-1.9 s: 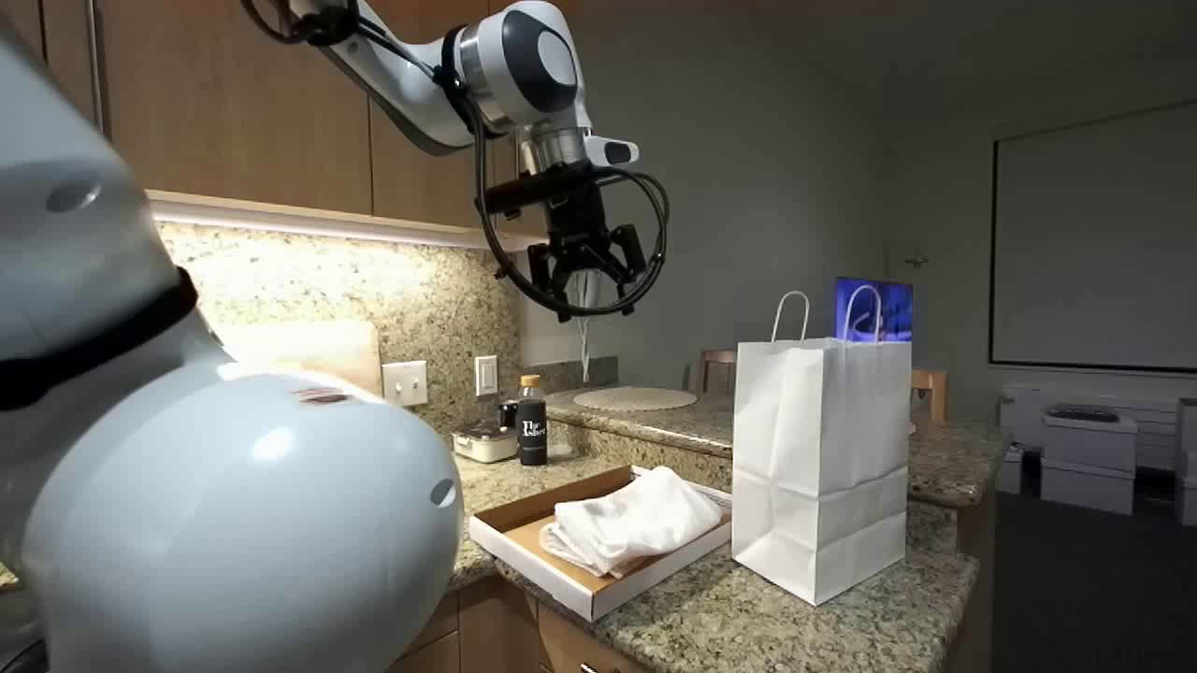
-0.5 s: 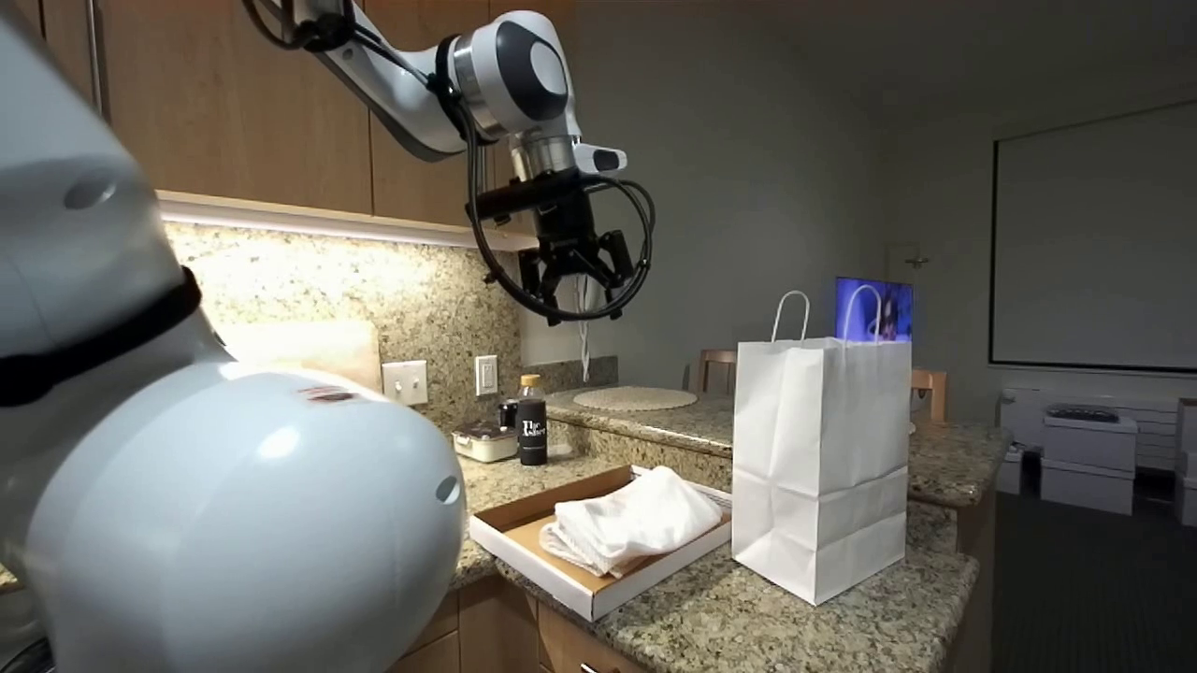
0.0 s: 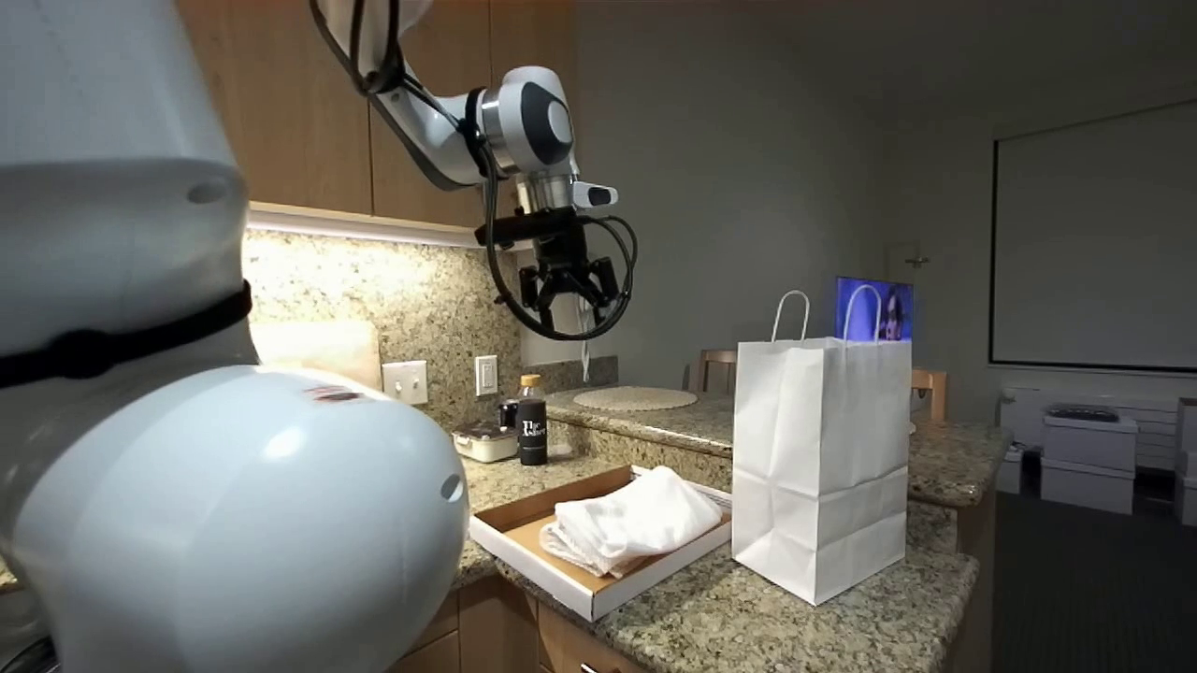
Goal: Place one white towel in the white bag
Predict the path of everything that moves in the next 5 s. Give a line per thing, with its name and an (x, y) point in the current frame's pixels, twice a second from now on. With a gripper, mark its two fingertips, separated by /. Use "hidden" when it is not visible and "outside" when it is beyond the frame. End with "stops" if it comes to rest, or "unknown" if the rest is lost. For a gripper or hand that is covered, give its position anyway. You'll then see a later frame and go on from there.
gripper: (601, 333)/(552, 335) (606, 390)/(558, 391) (598, 400)/(554, 398) (608, 453)/(575, 444) (633, 489)/(605, 480) (659, 480)/(635, 471) (660, 488)/(638, 482) (654, 489)/(631, 483) (666, 496)/(644, 492) (671, 502)/(655, 501) (663, 506)/(658, 506)

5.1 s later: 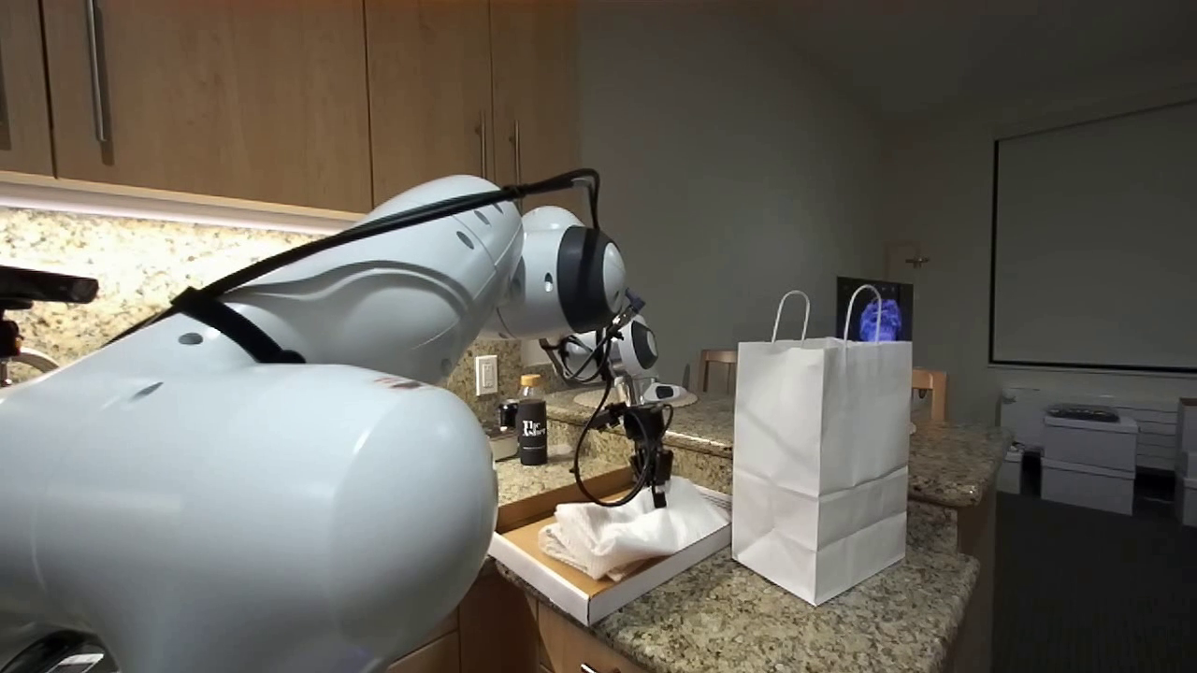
white folded towel: (638, 522) (638, 514) (638, 507) (632, 485) (625, 445) (626, 387) (628, 330) (643, 278) (650, 265) (658, 215) (713, 147)
gripper: (662, 506)/(658, 506) (654, 507)/(652, 506) (658, 482)/(656, 482) (644, 445)/(643, 444) (632, 397)/(631, 397) (615, 348)/(615, 347) (614, 287)/(613, 287) (643, 213)/(641, 214) (645, 210)/(643, 211) (644, 170)/(643, 171) (694, 79)/(692, 80)

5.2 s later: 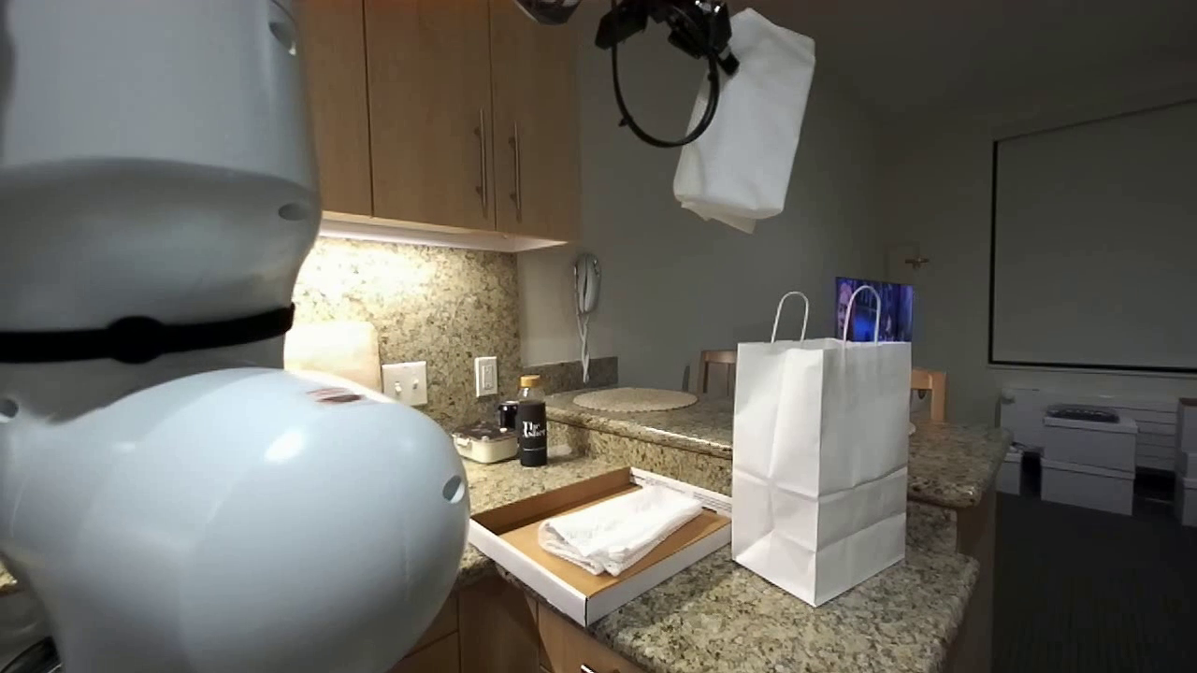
white folded towel: (744, 122) (793, 164) (814, 194) (833, 224) (849, 242) (864, 251) (865, 246) (848, 231) (845, 224) (861, 230) (874, 235)
gripper: (735, 69)/(733, 70) (794, 110)/(791, 110) (826, 154)/(823, 154) (847, 178)/(844, 178) (852, 197)/(849, 197) (869, 199)/(866, 199) (875, 206)/(871, 206) (860, 176)/(857, 176) (862, 161)/(858, 161) (881, 168)/(877, 168) (904, 172)/(901, 172)

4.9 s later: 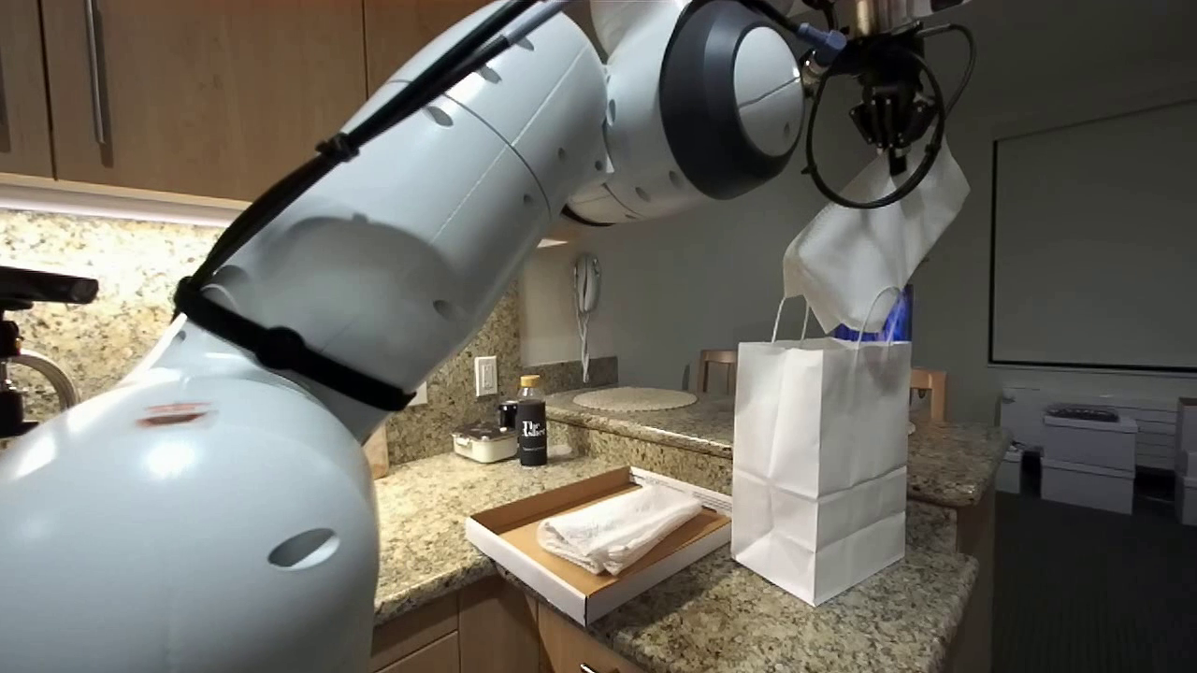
white folded towel: (873, 236) (877, 234) (882, 247) (888, 259) (878, 270) (869, 274) (875, 285) stops
gripper: (898, 174)/(895, 173) (902, 173)/(898, 172) (904, 188)/(901, 188) (904, 203)/(901, 203) (889, 216)/(886, 216) (878, 223)/(875, 223) (888, 242)/(885, 242) (881, 240)/(878, 240) (883, 224)/(880, 225) stops

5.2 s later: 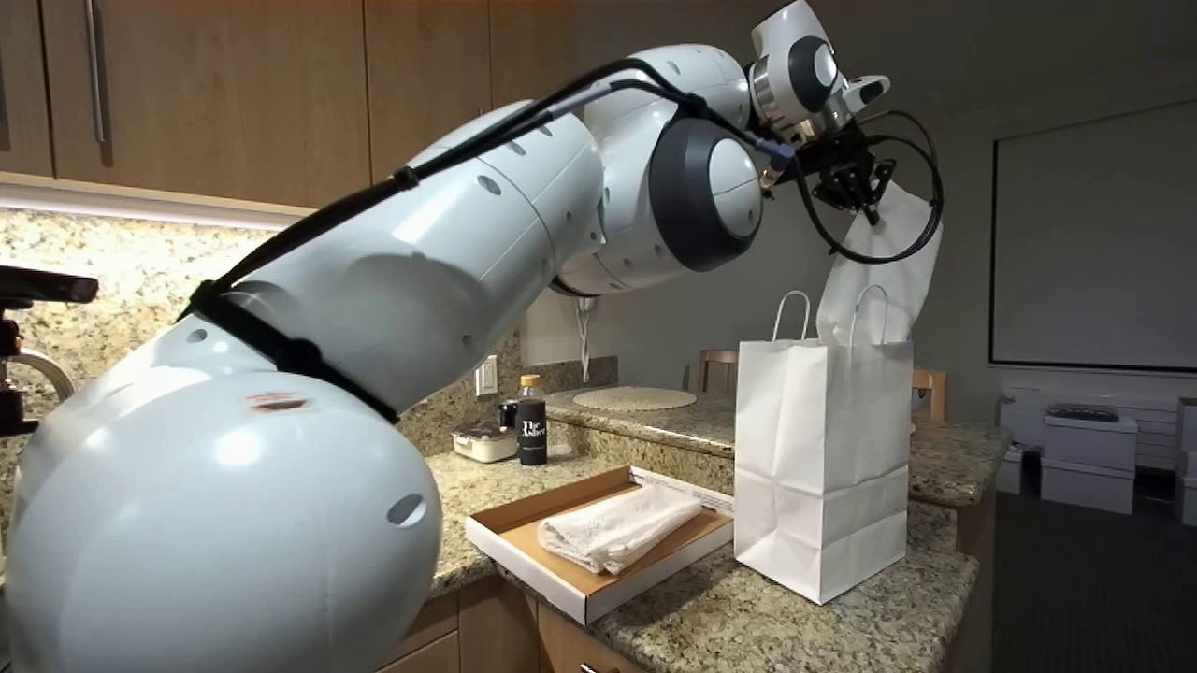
white folded towel: (877, 279) (859, 273) (846, 280) (836, 309) (832, 343) (838, 344) (839, 345) (841, 348) hidden hidden hidden
gripper: (875, 222)/(871, 223) (861, 214)/(858, 215) (855, 220)/(851, 221) (849, 227)/(843, 228) (855, 215)/(822, 224) (860, 198)/(806, 213) (874, 236)/(824, 245) (893, 268)/(863, 278) (858, 286)/(853, 289) (821, 283)/(818, 286) (802, 206)/(782, 221)

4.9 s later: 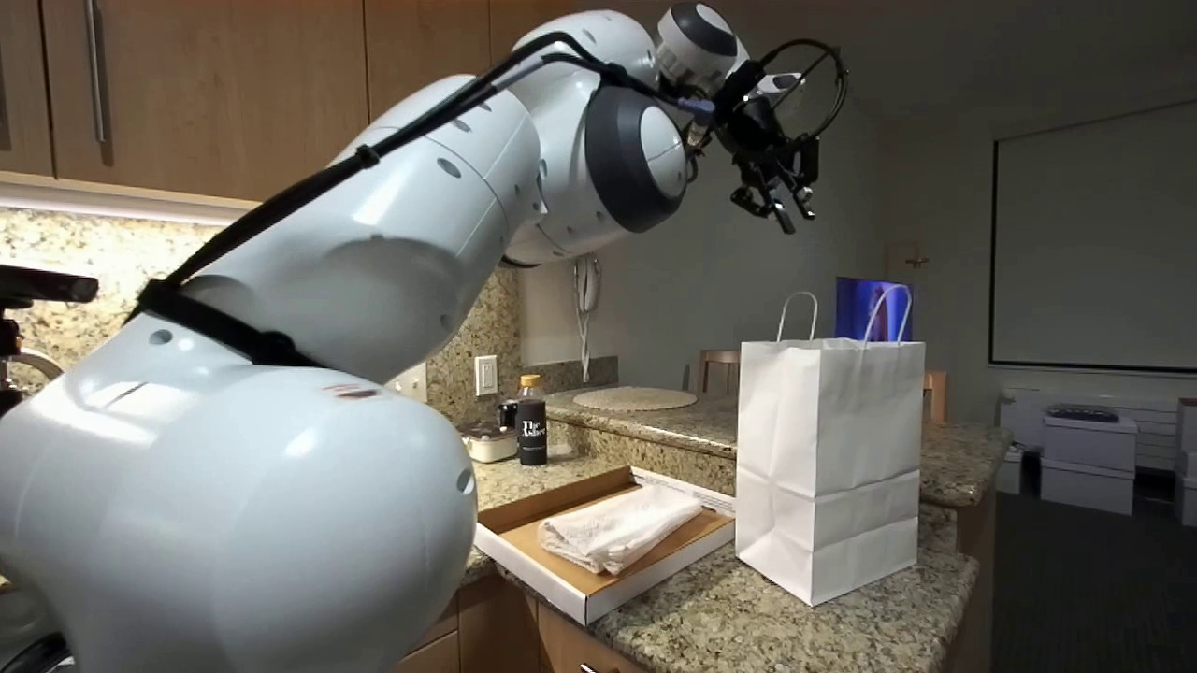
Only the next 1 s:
gripper: (810, 217)/(793, 229) (725, 174)/(683, 193) (673, 174)/(627, 177)

